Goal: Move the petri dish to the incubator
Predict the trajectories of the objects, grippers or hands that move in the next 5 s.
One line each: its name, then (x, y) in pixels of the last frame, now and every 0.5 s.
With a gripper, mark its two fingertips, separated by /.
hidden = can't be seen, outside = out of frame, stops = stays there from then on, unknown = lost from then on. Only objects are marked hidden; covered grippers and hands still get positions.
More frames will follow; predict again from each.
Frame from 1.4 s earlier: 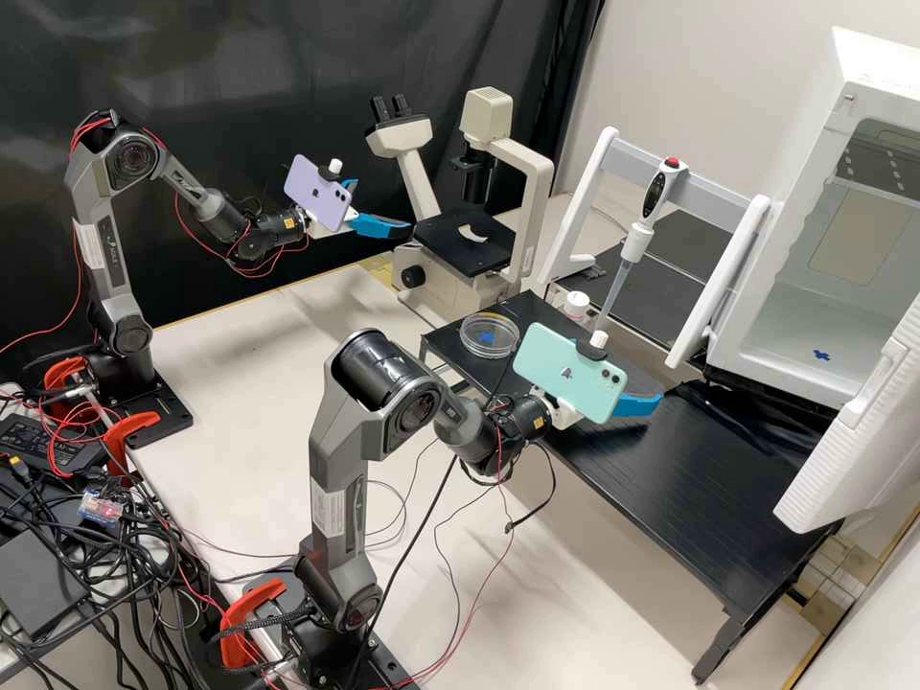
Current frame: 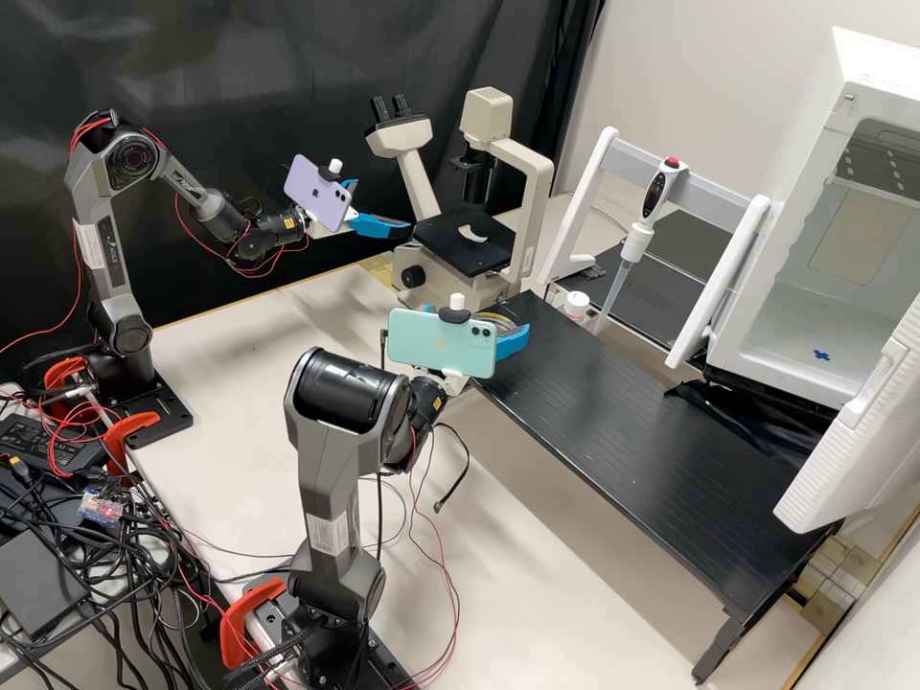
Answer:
clear petri dish: (489, 335) (489, 335) (489, 335) (488, 333) (487, 332) (499, 344) (634, 388) (731, 387) (796, 382) (812, 372) (828, 361)
robot's right gripper: (522, 333)/(438, 313) (529, 355)/(449, 328) (516, 355)/(465, 336) (515, 354)/(464, 335) (514, 356)/(463, 337) (526, 356)/(474, 337) (659, 409)/(608, 371) (772, 424)/(720, 381) (838, 388)/(783, 344) (847, 378)/(796, 338) (858, 385)/(809, 345)

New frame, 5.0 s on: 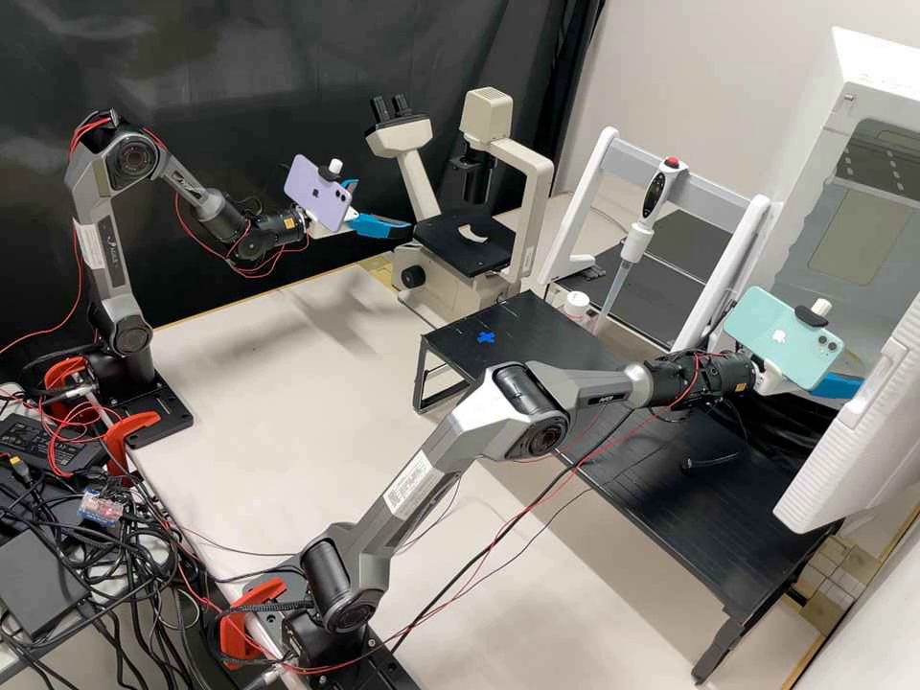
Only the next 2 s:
robot's right gripper: (858, 385)/(809, 345) (865, 403)/(792, 341) (859, 410)/(786, 349) (856, 421)/(782, 352) (754, 412)/(670, 341)

